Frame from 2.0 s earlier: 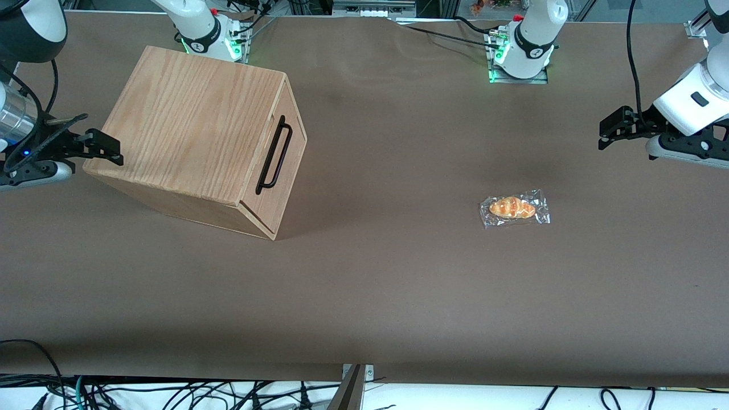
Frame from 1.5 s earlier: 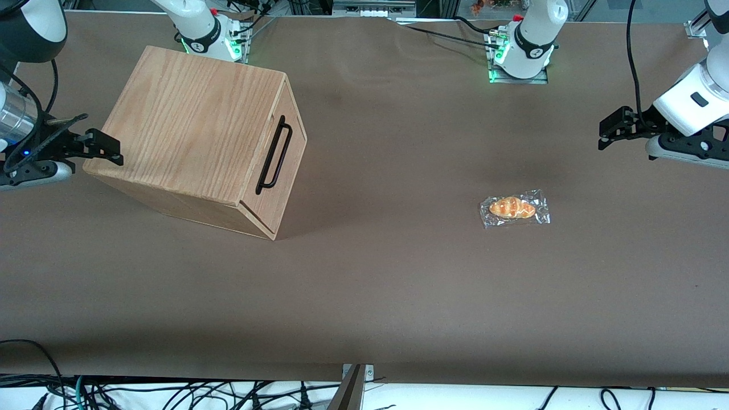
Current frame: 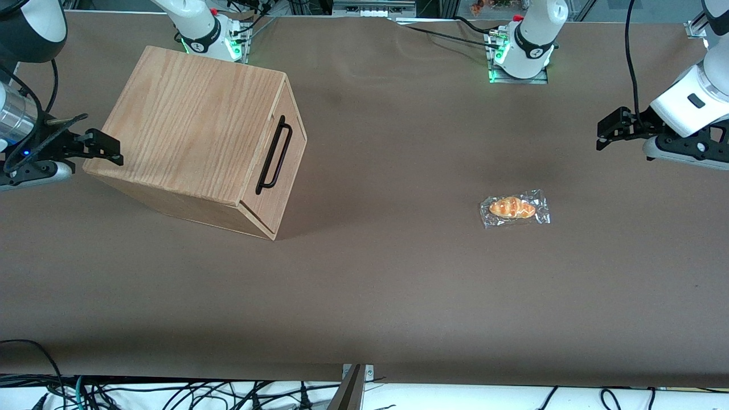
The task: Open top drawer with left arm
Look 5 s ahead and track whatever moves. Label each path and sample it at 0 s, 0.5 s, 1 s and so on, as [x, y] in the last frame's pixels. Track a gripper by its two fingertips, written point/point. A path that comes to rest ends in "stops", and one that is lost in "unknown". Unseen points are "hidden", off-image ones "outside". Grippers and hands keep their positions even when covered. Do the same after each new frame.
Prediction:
wooden top drawer with black handle: [222, 141] [222, 141] [222, 141] [222, 141] [222, 141] [222, 141] [222, 141] [223, 141] [235, 145] [256, 150] [266, 152]
gripper: [598, 146]/[645, 155] [550, 153]/[589, 164] [431, 149]/[463, 161] [336, 140]/[367, 148] [284, 120]/[317, 129] [278, 130]/[309, 140] [282, 137]/[313, 148] [283, 139]/[315, 151] [293, 150]/[325, 161] [313, 165]/[345, 174] [321, 167]/[353, 176]

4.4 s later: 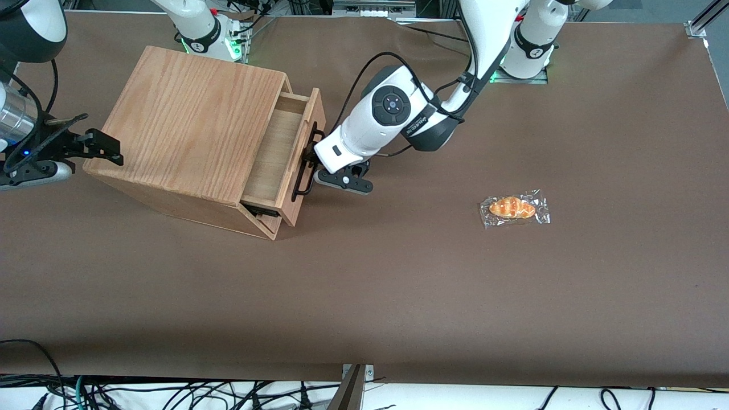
wooden top drawer with black handle: [255, 149] [265, 152] [272, 154] [283, 157] stops
gripper: [311, 164]/[343, 173] [320, 166]/[352, 175] [326, 168]/[358, 178] [337, 175]/[369, 185] [341, 177]/[373, 186] [339, 170]/[371, 179] [364, 181]/[397, 188] [440, 213]/[474, 214] [520, 233]/[554, 238] [562, 231]/[599, 238] [591, 174]/[634, 183]

